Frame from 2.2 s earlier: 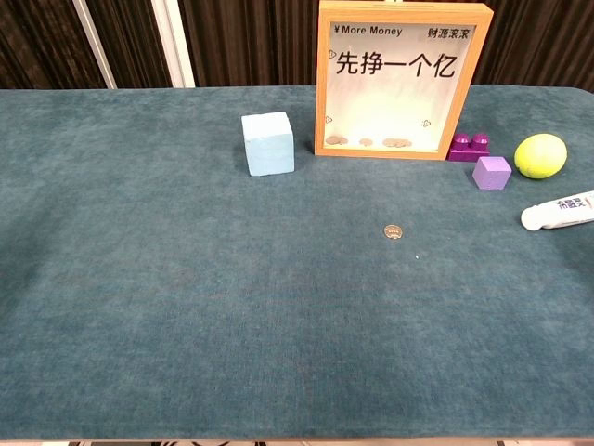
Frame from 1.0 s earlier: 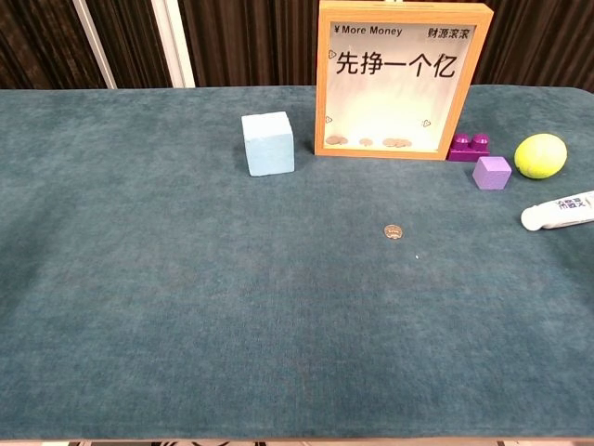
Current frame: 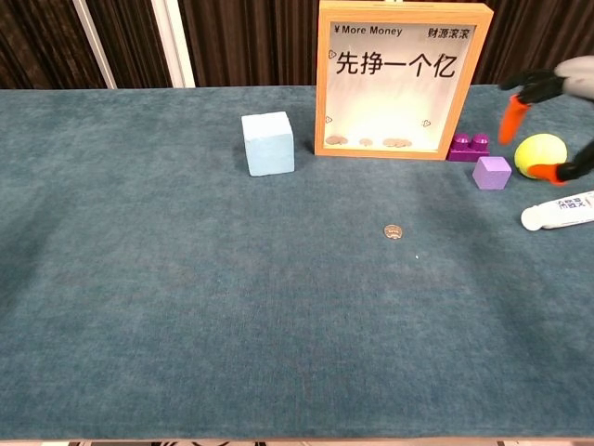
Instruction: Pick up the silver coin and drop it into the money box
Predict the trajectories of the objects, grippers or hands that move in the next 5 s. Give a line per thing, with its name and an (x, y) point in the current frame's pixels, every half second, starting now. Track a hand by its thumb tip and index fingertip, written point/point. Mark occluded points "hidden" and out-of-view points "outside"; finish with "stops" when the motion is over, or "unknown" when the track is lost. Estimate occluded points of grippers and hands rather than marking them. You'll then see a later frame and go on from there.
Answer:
right robot hand: (529, 170)/(503, 142) (470, 203)/(454, 180) (437, 224)/(424, 201) (419, 235)/(406, 213) (407, 241)/(395, 220) (404, 243)/(394, 224) (402, 244)/(393, 226) (402, 247)/(393, 228) (399, 247)/(392, 230) (393, 244)/(390, 233) (389, 239)/(391, 233)

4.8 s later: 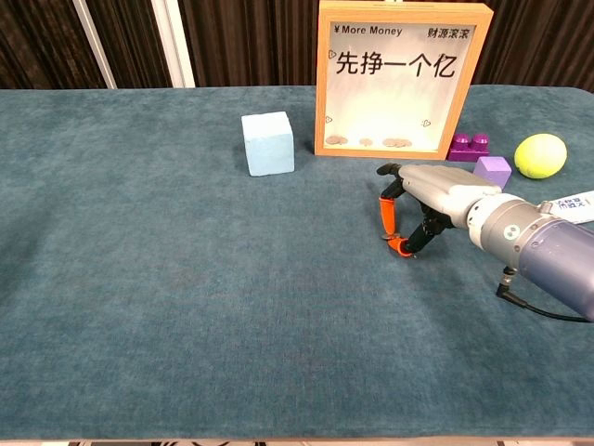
silver coin: (391, 236) (396, 227) (411, 202) (525, 36) hidden hidden hidden hidden hidden hidden (414, 1)
right robot hand: (389, 241)/(390, 234) (392, 232)/(397, 226) (407, 206)/(413, 200) (526, 39)/(530, 33) outside outside outside outside outside outside (420, 2)/(412, 0)

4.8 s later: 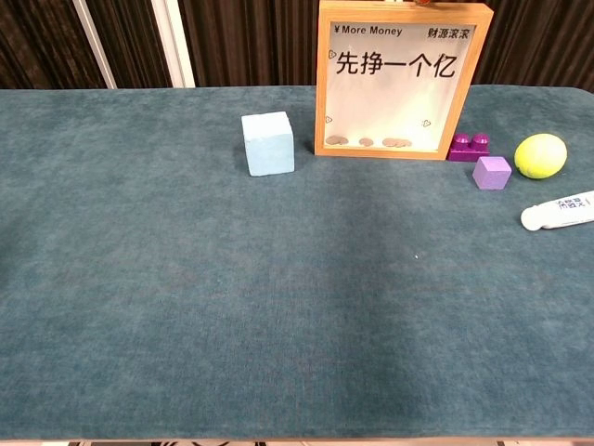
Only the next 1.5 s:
silver coin: (414, 1) (413, 2) (387, 115) (381, 143)

